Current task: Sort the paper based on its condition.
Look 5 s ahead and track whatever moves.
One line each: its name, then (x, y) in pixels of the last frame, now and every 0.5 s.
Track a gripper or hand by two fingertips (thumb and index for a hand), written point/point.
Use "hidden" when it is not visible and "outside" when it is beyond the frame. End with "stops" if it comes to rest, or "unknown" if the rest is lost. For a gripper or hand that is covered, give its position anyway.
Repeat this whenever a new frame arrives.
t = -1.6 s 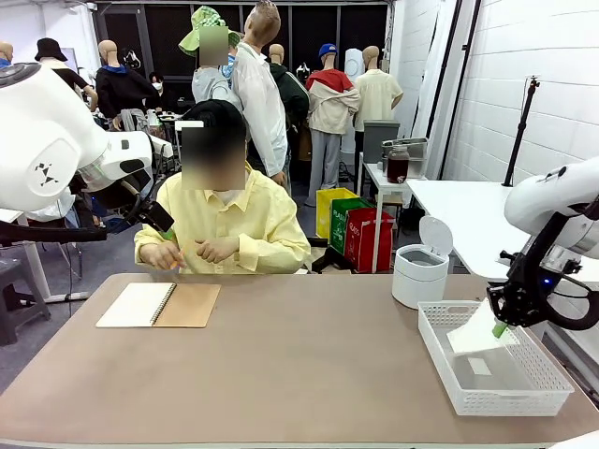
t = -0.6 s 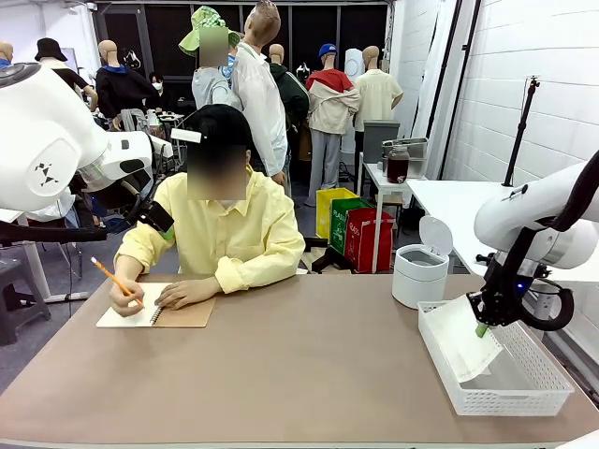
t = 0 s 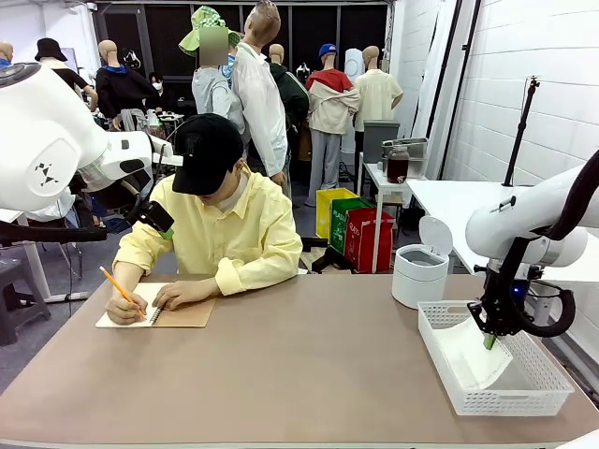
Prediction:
hand on the left: (139, 308)/(144, 314) (139, 308)/(145, 315) (139, 308)/(146, 316) (135, 308)/(142, 315) (128, 306)/(133, 314) (133, 308)/(138, 314) (133, 308)/(138, 315) (133, 308)/(138, 314) (131, 307)/(135, 314) stops
robot's right gripper: (494, 350)/(490, 350) (506, 348)/(478, 343) (519, 342)/(474, 335) (519, 341)/(474, 333) (519, 341)/(474, 333) (519, 341)/(474, 333) (518, 334)/(473, 327) (499, 279)/(458, 279) (455, 253)/(427, 264) (447, 253)/(422, 265) (430, 241)/(408, 254)

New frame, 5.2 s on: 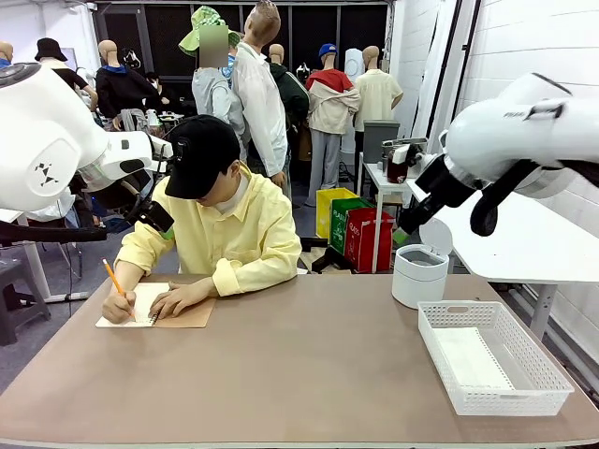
orange pencil: (119, 290) (111, 289) (114, 290) (115, 290) (112, 291) (110, 291) (109, 290) (109, 290) (109, 289) (96, 283) (99, 286)
hand on the left: (128, 306)/(131, 313) (123, 305)/(125, 312) (125, 306)/(128, 314) (125, 306)/(127, 314) (123, 306)/(125, 313) (122, 306)/(124, 314) (121, 306)/(122, 314) (120, 306)/(122, 314) (119, 306)/(119, 314) (107, 300)/(109, 312) (111, 303)/(111, 314)
robot's right gripper: (415, 226)/(396, 240) (402, 221)/(392, 238) stops

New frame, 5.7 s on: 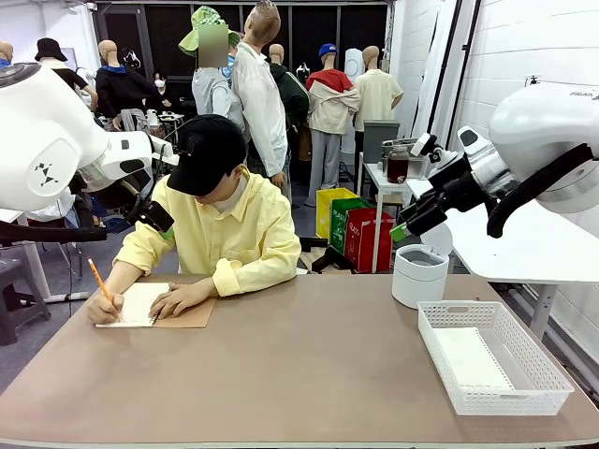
orange pencil: (104, 289) (106, 288) (105, 288) (103, 288) (102, 288) (100, 287) (97, 287) (95, 288) (93, 288) (92, 288) (131, 291)
hand on the left: (116, 307)/(115, 316) (117, 306)/(115, 316) (115, 306)/(114, 315) (113, 306)/(111, 315) (112, 306)/(110, 315) (109, 307)/(107, 316) (107, 307)/(104, 317) (105, 308)/(102, 317) (103, 308)/(100, 317) (101, 308)/(98, 317) (114, 309)/(109, 319)
hand on the right: (169, 284)/(150, 312) (169, 284)/(150, 312) (169, 284)/(150, 312) (169, 284)/(150, 312) (169, 284)/(150, 312) (169, 284)/(150, 312) (169, 284)/(150, 312) (169, 284)/(150, 312) (169, 284)/(150, 312) (169, 284)/(150, 312) (186, 287)/(170, 310)

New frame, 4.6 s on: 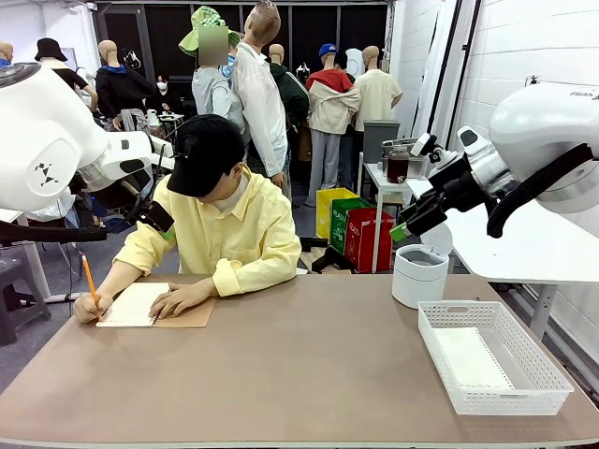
orange pencil: (92, 288) (141, 291) (190, 295) (230, 299) (234, 305) stops
white notebook page: (136, 305) (136, 305) (136, 305) (136, 305) (138, 303) (141, 301) (146, 294) (158, 279) (161, 273) (162, 271) (180, 260)
hand on the left: (100, 308)/(97, 317) (117, 309)/(111, 319) (134, 310)/(125, 322) (148, 311)/(139, 322) (149, 308)/(144, 318) (150, 308)/(143, 322) (164, 298)/(157, 311) (188, 276)/(181, 287) (183, 273)/(173, 284) (174, 274)/(164, 288) (189, 259)/(188, 271)
hand on the right: (169, 284)/(150, 312) (190, 288)/(175, 309) (211, 292)/(201, 306) (229, 295)/(223, 304) (221, 291)/(219, 299) (190, 284)/(194, 295) (178, 298)/(171, 317) (178, 301)/(171, 317) (178, 301)/(171, 317) (178, 301)/(171, 317) (184, 288)/(179, 305)

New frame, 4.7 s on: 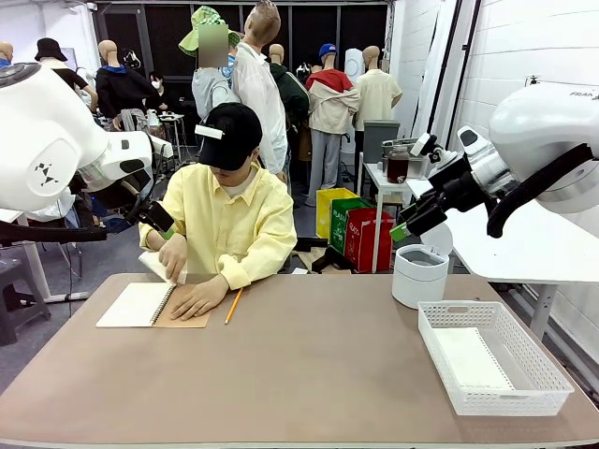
white notebook page: (166, 267) (190, 255) (209, 251) (216, 250) (212, 247) (200, 245) (203, 246) (198, 241) (191, 238) (192, 241) (206, 245)
hand on the left: (181, 268)/(174, 283) (195, 252)/(197, 263) (205, 249)/(213, 257) (209, 250)/(215, 257) (208, 245)/(205, 253) (197, 241)/(206, 252) (201, 244)/(205, 254) (194, 234)/(191, 235) (189, 225)/(179, 219) (189, 224)/(178, 215) (185, 229)/(180, 234)
hand on the right: (178, 301)/(171, 317) (188, 280)/(185, 296) (209, 256)/(201, 275) (223, 244)/(208, 259) (218, 247)/(201, 254) (213, 238)/(198, 245) (212, 230)/(201, 232) (205, 224)/(191, 224) (203, 225)/(186, 228) (207, 233)/(191, 236) (213, 239)/(200, 243)

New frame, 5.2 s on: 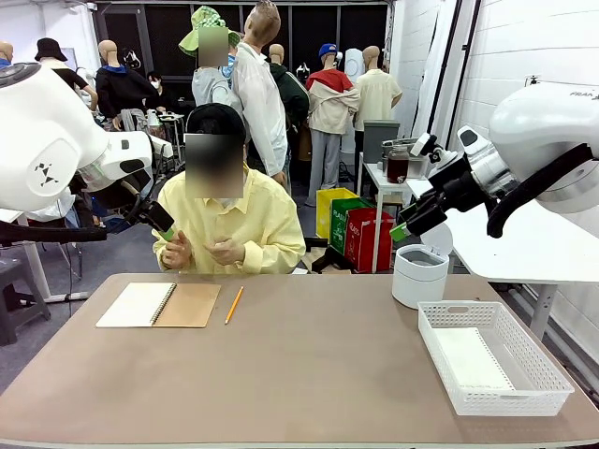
white notebook page: (215, 246) (223, 247) (242, 287) (258, 324) (267, 348) stops
hand on the left: (183, 233)/(181, 248) (189, 244)/(187, 255) (197, 251)/(192, 260) (201, 256)/(195, 263) (200, 257)/(195, 264) (196, 254)/(193, 264) (202, 252)/(203, 259) (228, 264)/(238, 268) (243, 240)/(252, 246) (241, 252)/(251, 259) outside
hand on the right: (216, 240)/(205, 246) (222, 239)/(213, 247) (238, 278)/(227, 282) (260, 302)/(257, 307) (283, 291)/(293, 301) (269, 241)/(266, 254) (266, 264)/(264, 272) outside outside outside outside
robot's right gripper: (403, 219)/(392, 236) (403, 219)/(392, 236) (403, 219)/(392, 236) (403, 219)/(392, 236) (403, 219)/(392, 236) (402, 220)/(392, 237) (373, 226)/(366, 247) (339, 241)/(337, 267) (334, 241)/(333, 267) (324, 249)/(324, 275) (295, 278)/(298, 305)

